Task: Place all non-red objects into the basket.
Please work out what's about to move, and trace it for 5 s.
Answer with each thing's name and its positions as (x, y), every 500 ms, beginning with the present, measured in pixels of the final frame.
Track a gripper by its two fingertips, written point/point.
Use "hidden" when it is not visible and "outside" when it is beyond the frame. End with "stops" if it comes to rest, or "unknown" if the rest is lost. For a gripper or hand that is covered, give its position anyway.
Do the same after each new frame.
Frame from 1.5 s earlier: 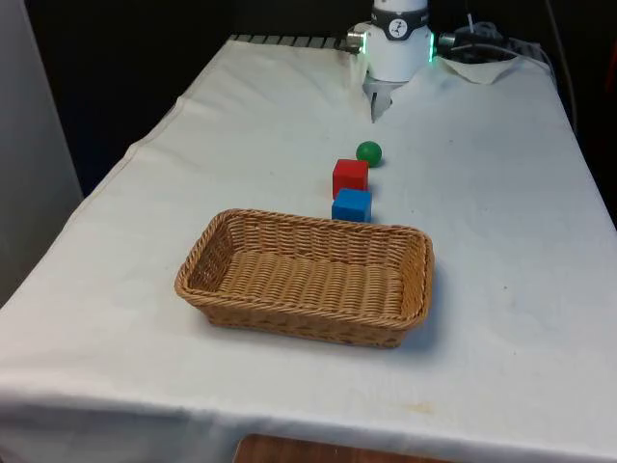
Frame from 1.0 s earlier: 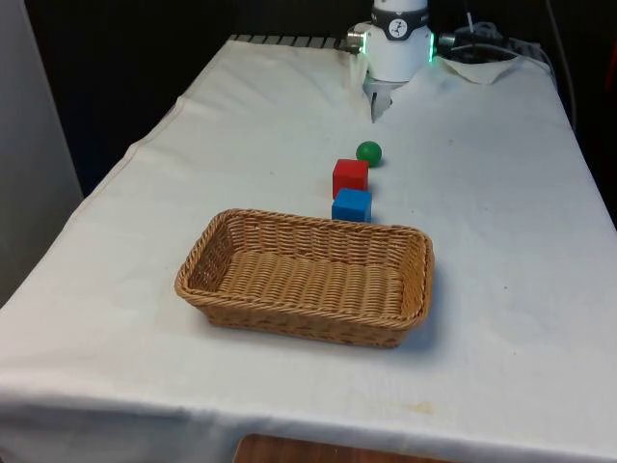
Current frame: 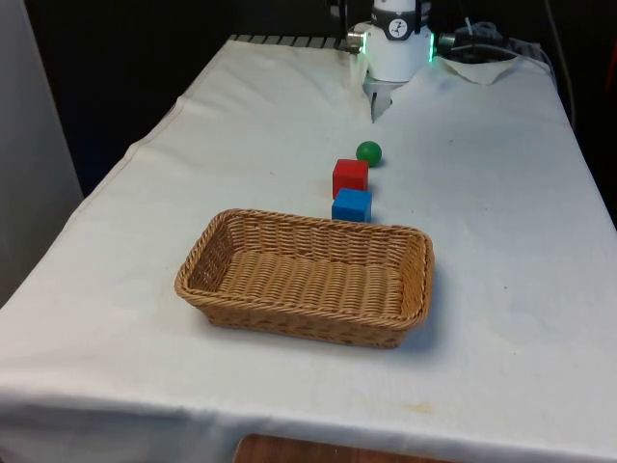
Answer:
blue cube: (352, 210) (352, 210) (352, 210) (352, 210) (352, 210) (352, 210) (352, 210) (352, 210) (353, 210) (356, 210) (363, 198)
black two-finger gripper: (344, 38)/(417, 33) (338, 66)/(410, 65) (333, 94)/(402, 98) (327, 123)/(394, 130) (326, 146)/(393, 151) (326, 169)/(392, 173) (316, 185)/(381, 190) (322, 200)/(386, 202) (327, 213)/(388, 213) (334, 216)/(382, 216) (344, 206)/(383, 204)

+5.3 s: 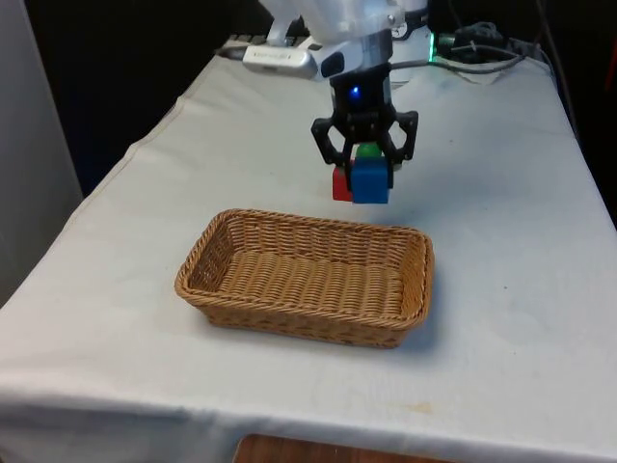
blue cube: (369, 180) (373, 167) (370, 173) (358, 201) (350, 234) (348, 266) stops
black two-finger gripper: (349, 189)/(390, 187) (351, 176)/(395, 173) (347, 183)/(393, 181) (335, 212)/(382, 211) (327, 245)/(374, 244) (325, 278)/(371, 276) (308, 270)/(382, 268) (304, 252)/(379, 250) (298, 235)/(373, 235) (293, 211)/(367, 214) (294, 176)/(369, 178)

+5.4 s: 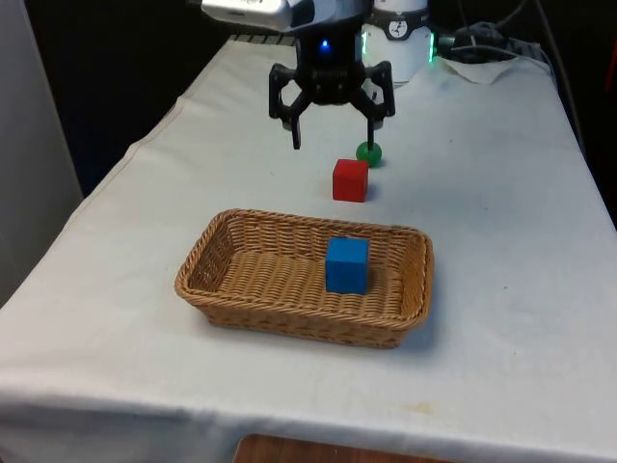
black two-finger gripper: (297, 148)/(370, 150) (299, 121)/(372, 119) (308, 107)/(380, 104) (319, 97)/(389, 93) (327, 90)/(395, 86) (330, 90)/(395, 87) (331, 94)/(393, 91) (336, 102)/(396, 100) (338, 114)/(395, 111) (338, 128)/(394, 126) (338, 142)/(393, 142)

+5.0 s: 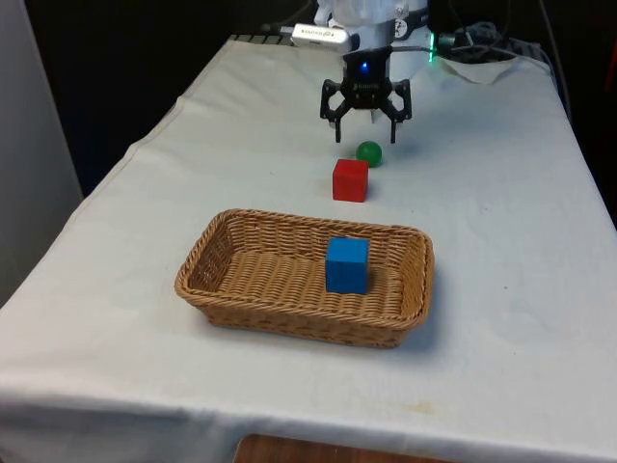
green ball: (369, 154) (369, 154) (369, 154) (360, 153) (363, 146) (368, 133) (361, 120) (353, 107) (336, 104) (313, 110) (294, 125)
black two-finger gripper: (338, 142)/(393, 142) (335, 148)/(390, 152) (333, 154)/(387, 160) (343, 163)/(373, 166) (347, 156)/(377, 158) (353, 145)/(384, 145) (344, 133)/(377, 132) (336, 121)/(370, 119) (319, 118)/(354, 117) (296, 124)/(331, 124) (277, 138)/(312, 139)

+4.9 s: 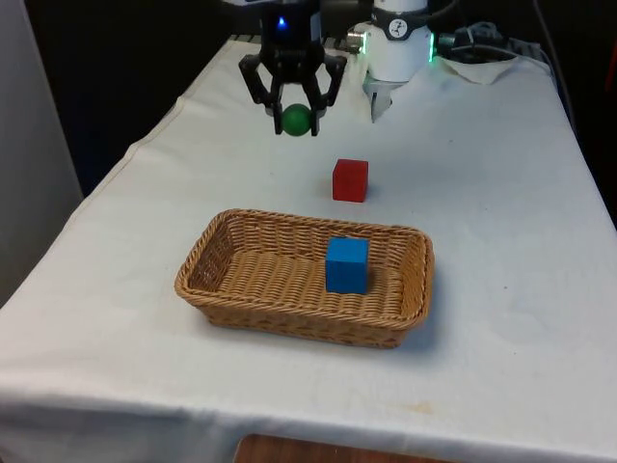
green ball: (296, 120) (287, 145) (279, 171) (277, 198) (276, 225) (277, 244) (280, 250) stops
black two-finger gripper: (279, 133)/(314, 134) (269, 158)/(305, 160) (260, 183)/(296, 186) (259, 210)/(295, 213) (258, 237)/(294, 240) (255, 255)/(297, 258) (244, 249)/(308, 253) (245, 234)/(313, 235) (258, 200)/(331, 199) (265, 163)/(341, 160) (268, 141)/(345, 139)

